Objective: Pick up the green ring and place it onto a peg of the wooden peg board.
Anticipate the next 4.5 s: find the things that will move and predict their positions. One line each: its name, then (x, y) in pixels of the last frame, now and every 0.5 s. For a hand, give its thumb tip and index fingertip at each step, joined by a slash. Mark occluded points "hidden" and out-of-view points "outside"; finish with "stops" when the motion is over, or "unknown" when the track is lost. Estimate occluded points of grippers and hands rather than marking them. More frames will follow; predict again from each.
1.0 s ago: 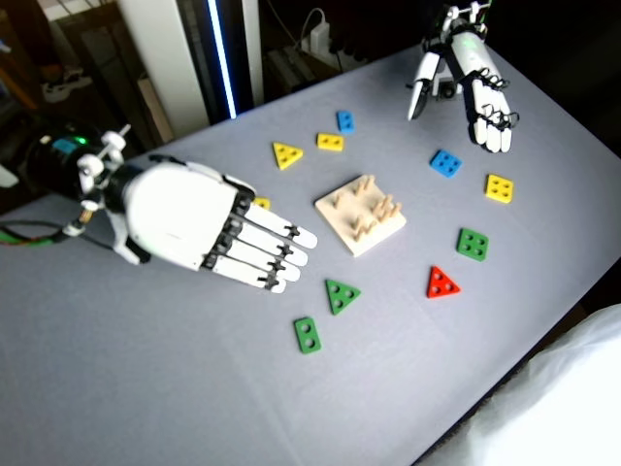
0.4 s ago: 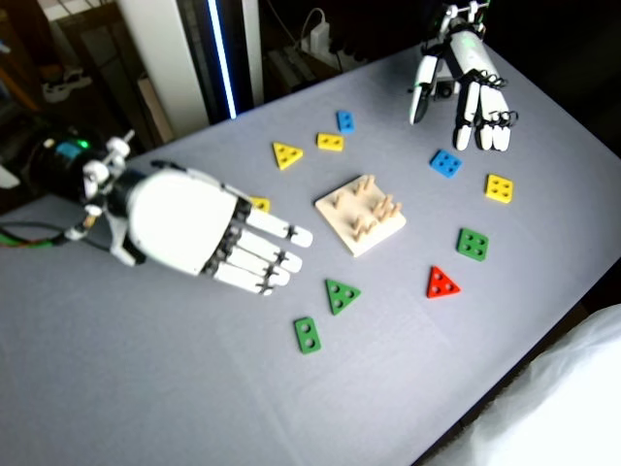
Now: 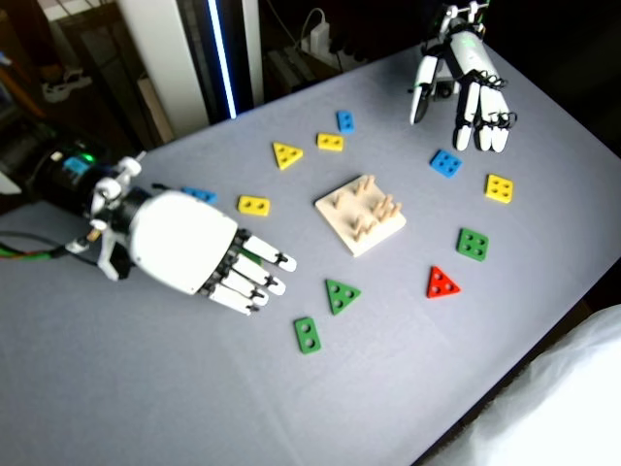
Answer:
green ring: (248, 259) hidden hidden hidden hidden hidden hidden hidden hidden (353, 203)
wooden peg board: (360, 216) (360, 216) (360, 216) (360, 216) (360, 216) (360, 216) (360, 216) (360, 216) (360, 216) (373, 210)
left robot hand: (231, 238)/(295, 266) (236, 249)/(283, 272) (239, 252)/(273, 272) (269, 232)/(300, 245) (296, 214)/(324, 221) (313, 206)/(340, 209) (329, 198)/(355, 198) (343, 191)/(368, 188) (343, 194)/(369, 192) (353, 150)/(413, 137)

